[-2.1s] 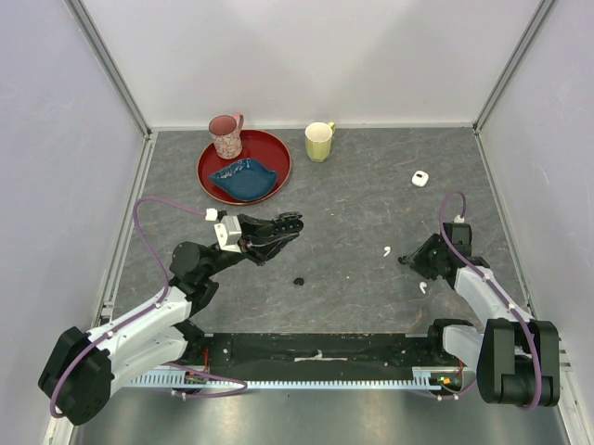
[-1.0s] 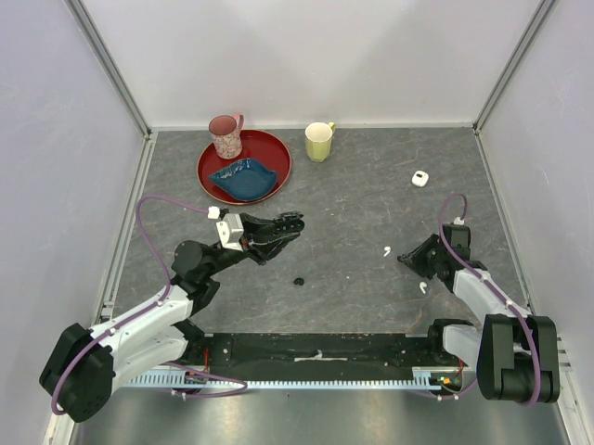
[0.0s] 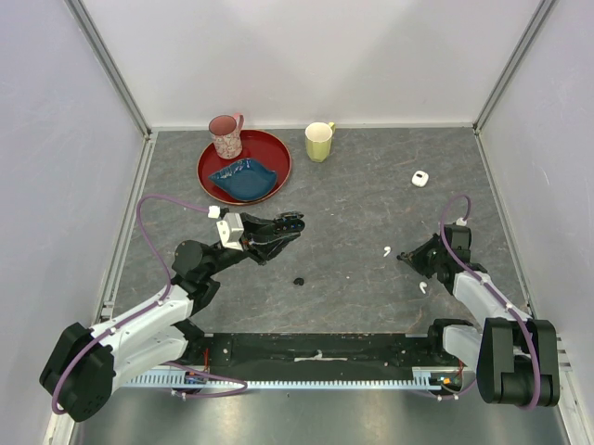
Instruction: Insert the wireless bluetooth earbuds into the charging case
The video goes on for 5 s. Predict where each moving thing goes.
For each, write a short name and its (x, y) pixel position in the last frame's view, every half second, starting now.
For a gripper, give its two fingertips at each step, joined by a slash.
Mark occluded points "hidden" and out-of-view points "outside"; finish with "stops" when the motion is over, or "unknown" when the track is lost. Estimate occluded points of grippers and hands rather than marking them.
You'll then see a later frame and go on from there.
black charging case: (290, 222) (290, 223) (290, 225) (291, 230) (296, 233) (300, 237) (299, 243) (297, 245) (297, 241) (299, 237) (283, 234)
black earbud: (400, 257) (398, 229) (373, 204) (338, 200) (323, 228) (317, 244) hidden hidden hidden hidden hidden
robot's left gripper: (296, 224)/(299, 232) (296, 224)/(299, 232) (297, 227)/(300, 235) (295, 231)/(298, 239) (302, 235)/(304, 243) (306, 240)/(307, 248) (307, 248)/(308, 256) (307, 246)/(308, 255) (306, 243)/(307, 252) (306, 239)/(307, 247) (289, 235)/(292, 243)
robot's right gripper: (404, 257)/(404, 257) (402, 238)/(402, 238) (374, 205)/(374, 205) (343, 194)/(343, 194) (330, 223)/(330, 223) (319, 243)/(319, 243) (312, 246)/(312, 246) (312, 246)/(312, 246) (310, 246)/(310, 242) (318, 240)/(323, 213) (330, 221)/(354, 199)

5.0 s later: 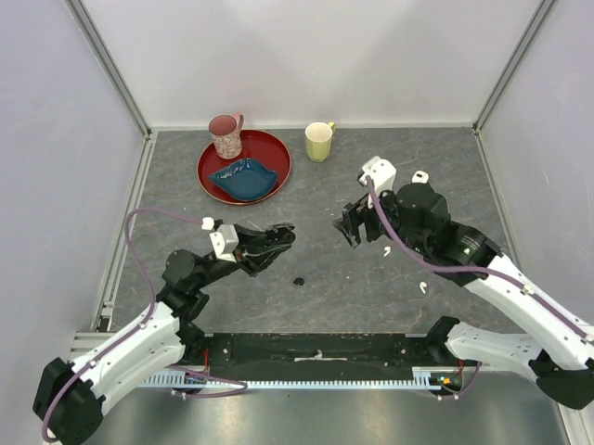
black charging case: (281, 234) (269, 234) stops
robot's left gripper: (286, 235)/(290, 242) (275, 234)/(279, 242) stops
robot's right gripper: (335, 220)/(358, 202) (325, 253)/(337, 248) (307, 269)/(315, 267) (301, 274)/(307, 273) (295, 276)/(300, 275) (295, 276)/(300, 274) (298, 273)/(304, 271) (298, 275)/(304, 272) (296, 278)/(302, 275) (296, 279)/(301, 277) (295, 282)/(298, 280)

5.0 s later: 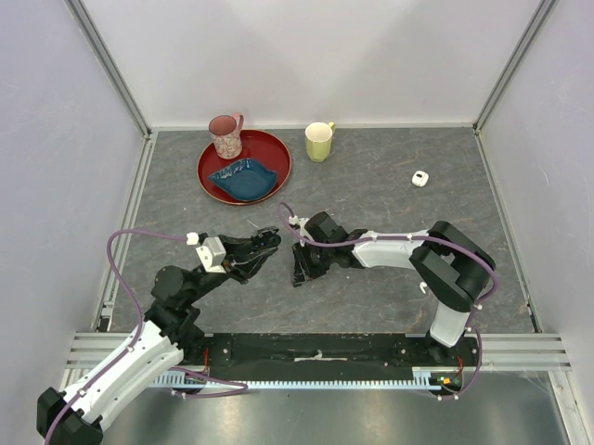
black earbud: (298, 282) (298, 283) (298, 285) (301, 293) (301, 293) (301, 293) (301, 293) (301, 294) (300, 292) (299, 289) (297, 288)
robot's right gripper: (295, 282)/(298, 280) (296, 282)/(300, 280) (294, 282)/(300, 280) (294, 281)/(302, 278) (303, 278)/(310, 274) (301, 300)/(307, 295) (299, 300)/(304, 295) (297, 298)/(303, 293) (297, 295)/(303, 290) (298, 292)/(304, 287) (297, 290)/(301, 286)

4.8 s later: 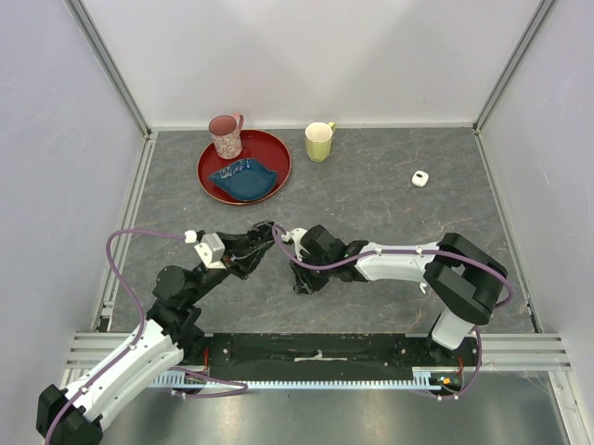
black charging case: (261, 232) (258, 231) (259, 233) (254, 232) stops
black earbud: (298, 289) (294, 285) (291, 277) (291, 277) (291, 278) (299, 277) (316, 273) stops
robot's left gripper: (269, 232)/(274, 239) (266, 232)/(271, 238) (265, 233)/(270, 240) (259, 231)/(265, 238) stops
robot's right gripper: (298, 291)/(302, 287) (295, 285)/(299, 283) (297, 274)/(303, 271) (293, 269)/(301, 266) (289, 275)/(295, 272) (296, 274)/(298, 273) (326, 273)/(326, 273) (327, 267)/(335, 269) (317, 260)/(326, 259) (320, 269)/(329, 266) (318, 268)/(325, 265)

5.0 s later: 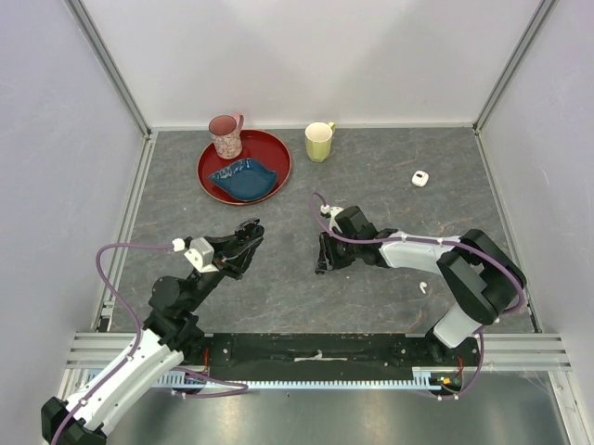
black charging case: (250, 230) (250, 230) (250, 230) (251, 230) (251, 230) (251, 230) (259, 234) (274, 243) (278, 247) stops
black earbud: (320, 272) (320, 272) (320, 272) (319, 273) (318, 272) (318, 260) (309, 242) (291, 241) (282, 250) hidden hidden
robot's left gripper: (256, 230)/(262, 235) (256, 230)/(262, 235) (257, 230)/(263, 235) (257, 230)/(263, 235) (256, 230)/(262, 235) (256, 230)/(262, 235) (260, 230)/(266, 235) (285, 247)/(288, 255) (288, 248)/(290, 257) (292, 253)/(293, 261) (290, 253)/(292, 262)
robot's right gripper: (317, 268)/(324, 265) (318, 268)/(324, 266) (317, 270)/(323, 268) (317, 270)/(321, 268) (317, 268)/(319, 268) (317, 258)/(318, 258) (315, 229)/(315, 229) (291, 232)/(291, 232) (281, 247)/(281, 247) (276, 250)/(276, 250) (275, 250)/(275, 250)

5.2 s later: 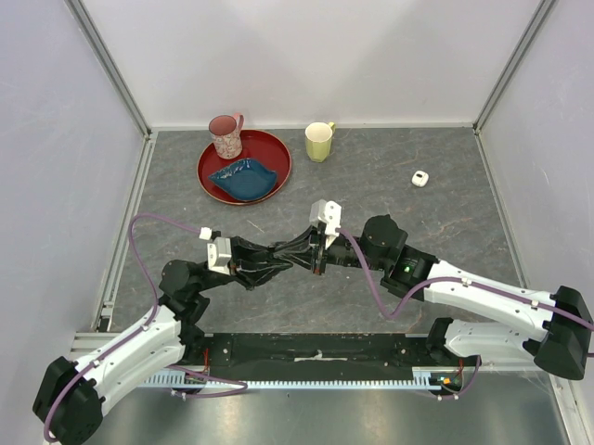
black charging case: (280, 250) (277, 247) (282, 248) (283, 247) (283, 247) (285, 249) (289, 248) (297, 229) (298, 223) (296, 225) (294, 230)
robot's left gripper: (290, 252)/(291, 261) (288, 248)/(290, 257) (289, 248)/(292, 256) (289, 247)/(292, 256) (289, 248)/(291, 256) (290, 248)/(292, 256) (291, 244)/(294, 251) (301, 232)/(306, 235) (301, 226)/(306, 225) (298, 229)/(303, 228) (297, 233)/(301, 232)
robot's right gripper: (275, 250)/(275, 250) (275, 253)/(278, 242) (283, 241)/(290, 221) (290, 217)/(312, 200) (287, 216)/(310, 204) (283, 228)/(298, 218) (299, 233)/(321, 226) (349, 213)/(373, 219) (347, 217)/(370, 222) (347, 218)/(370, 224) (347, 222)/(370, 227)

